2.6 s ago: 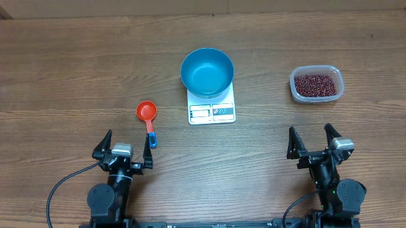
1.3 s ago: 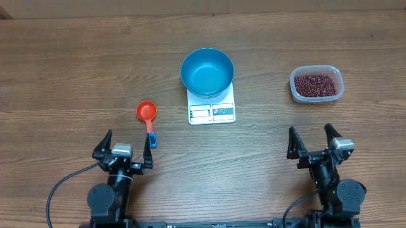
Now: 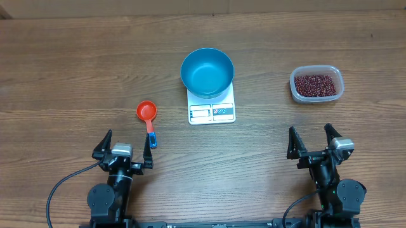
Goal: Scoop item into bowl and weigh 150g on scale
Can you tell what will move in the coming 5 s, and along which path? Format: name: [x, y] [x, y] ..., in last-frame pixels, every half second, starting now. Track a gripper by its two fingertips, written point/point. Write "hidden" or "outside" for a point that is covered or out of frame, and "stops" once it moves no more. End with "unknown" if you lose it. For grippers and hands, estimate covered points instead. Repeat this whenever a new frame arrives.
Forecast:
robot's left gripper: [112, 131]/[147, 135] [112, 131]/[147, 135] [112, 132]/[147, 135] [112, 132]/[147, 135] [108, 133]/[144, 136] [108, 128]/[143, 130] [108, 123]/[143, 124] [109, 117]/[143, 117] [107, 115]/[141, 115] [102, 116]/[135, 114] [102, 116]/[135, 114]

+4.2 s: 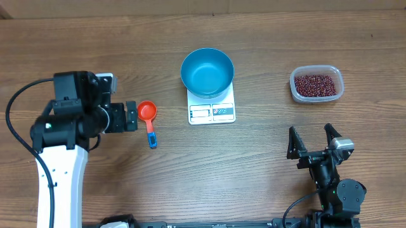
robot's left gripper: [102, 114]/[137, 112] [102, 116]/[135, 114] [102, 116]/[135, 114] [100, 116]/[133, 114] [100, 116]/[133, 114] [99, 116]/[133, 114] [99, 114]/[133, 112] [99, 111]/[133, 110] [104, 112]/[136, 110] [100, 108]/[132, 106] [98, 108]/[131, 106]

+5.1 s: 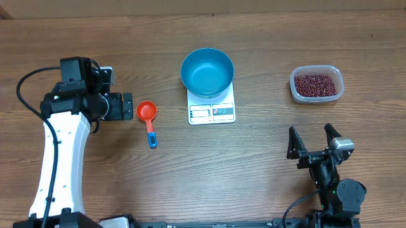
robot's left gripper: [98, 108]/[131, 107] [104, 114]/[135, 112] [109, 114]/[139, 113] [115, 115]/[145, 115] [116, 117]/[145, 117] [116, 116]/[145, 115] [116, 115]/[145, 115] [116, 115]/[145, 115] [116, 116]/[145, 115] [116, 116]/[145, 116] [118, 120]/[147, 119]

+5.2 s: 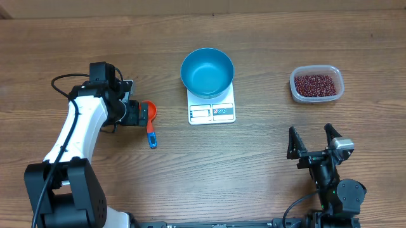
red scoop with blue handle tip: [148, 121] [148, 121] [148, 121] [148, 121] [148, 121] [148, 121] [148, 121] [147, 122] [145, 127] [147, 134] [149, 133]
robot's left gripper: [118, 119]/[147, 119] [116, 118]/[145, 117] [115, 114]/[144, 113] [119, 119]/[147, 117] [120, 116]/[147, 115] [121, 117]/[148, 115] [123, 115]/[145, 114] [133, 114]/[135, 114] [134, 117]/[134, 117] [136, 129]/[137, 129] [137, 128]/[137, 127]

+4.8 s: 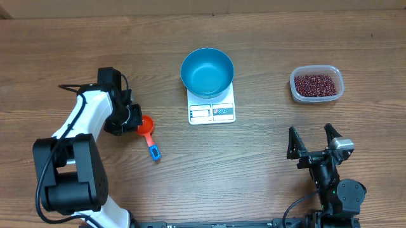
red scoop with blue handle tip: [148, 134] [150, 131] [152, 130] [152, 130] [152, 129] [150, 131] [148, 123] [156, 119] [166, 127] [165, 131] [159, 129]
robot's left gripper: [136, 128]/[136, 128] [138, 127]/[138, 127] [138, 127]/[138, 127] [138, 127]/[138, 127] [138, 127]/[138, 127] [135, 129]/[136, 129] [130, 123]/[130, 123] [138, 120]/[138, 120] [149, 135]/[149, 135] [146, 138]/[146, 138] [138, 135]/[138, 135]
robot's right gripper: [292, 129]/[325, 125] [292, 129]/[325, 125] [292, 129]/[325, 125] [292, 129]/[325, 125] [292, 129]/[325, 125] [292, 129]/[325, 125] [292, 129]/[325, 125] [292, 129]/[325, 125] [292, 129]/[325, 125] [292, 129]/[326, 125] [274, 141]/[299, 128]

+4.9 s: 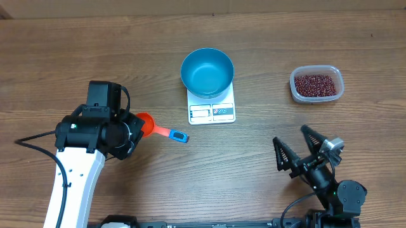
red scoop with blue handle tip: [159, 129] [158, 130] [158, 128] [161, 115] [184, 113] [200, 111] [208, 112] [216, 115] [222, 117] stops
robot's left gripper: [138, 135]/[139, 135] [138, 136]/[138, 135] [138, 137]/[139, 137] [141, 122]/[141, 122] [172, 120]/[172, 120] [184, 121]/[184, 121] [194, 126]/[194, 126] [201, 127]/[201, 127] [204, 127]/[204, 126] [205, 126]/[205, 126] [206, 124]/[206, 124]
robot's right gripper: [275, 139]/[301, 127] [276, 139]/[299, 126] [269, 111]/[282, 104] [268, 100]/[271, 111] [264, 96]/[267, 110] [257, 96]/[262, 110] [236, 110]/[244, 116] [236, 110]/[245, 116] [235, 112]/[244, 117] [237, 114]/[241, 116] [237, 114]/[239, 115]

